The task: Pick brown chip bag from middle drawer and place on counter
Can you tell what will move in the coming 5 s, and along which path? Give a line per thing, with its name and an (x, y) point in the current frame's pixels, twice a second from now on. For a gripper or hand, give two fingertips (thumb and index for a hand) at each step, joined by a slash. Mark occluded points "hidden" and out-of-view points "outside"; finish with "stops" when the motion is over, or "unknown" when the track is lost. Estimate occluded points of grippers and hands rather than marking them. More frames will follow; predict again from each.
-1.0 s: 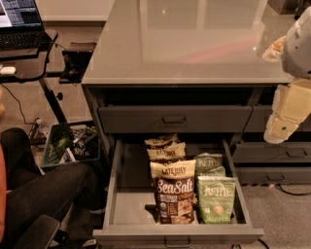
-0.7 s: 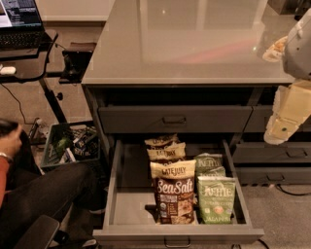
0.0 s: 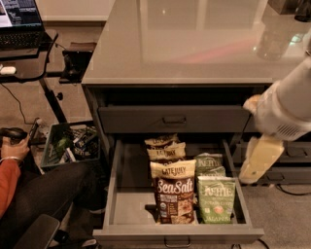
black handheld controller: (14, 135) (9, 134) (4, 133) (1, 133) (2, 132) (1, 126) (0, 128) (1, 132) (1, 136) (2, 136) hidden
robot gripper: (246, 181)/(245, 106) (233, 188)/(234, 119) (221, 195)/(223, 132) (208, 201)/(209, 144) (193, 204)/(190, 153) (185, 202)/(184, 155) (179, 197)/(177, 153) (175, 198)/(174, 156) (173, 200)/(172, 160) (170, 193)/(169, 165) (167, 187)/(168, 173)
human hand: (6, 138)/(28, 136) (4, 137)/(20, 134) (2, 137)/(12, 132) (0, 136)/(7, 130) (1, 137)/(10, 131) (0, 130)/(6, 125) (0, 133)/(5, 128) (1, 139)/(8, 134) (1, 143)/(9, 138) (1, 143)/(10, 137) (2, 145)/(12, 139)

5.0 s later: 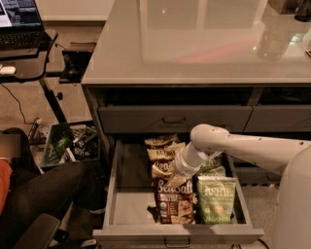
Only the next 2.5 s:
brown Sea Salt chip bag: (174, 195) (173, 193) (173, 193) (173, 190) (171, 184) (171, 179)
black handheld controller: hidden (3, 150) (2, 136) (4, 114) (14, 105) (21, 99)
robot gripper: (167, 187)/(168, 173) (168, 182)/(169, 175) (167, 182)/(168, 176) (166, 180)/(167, 174) (163, 175)/(163, 168) (162, 171)/(161, 164)
human hand: (2, 145)/(12, 139) (2, 158)/(11, 153) (1, 144)/(8, 139) (2, 121)/(9, 117) (6, 110)/(25, 111) (10, 102)/(35, 106)

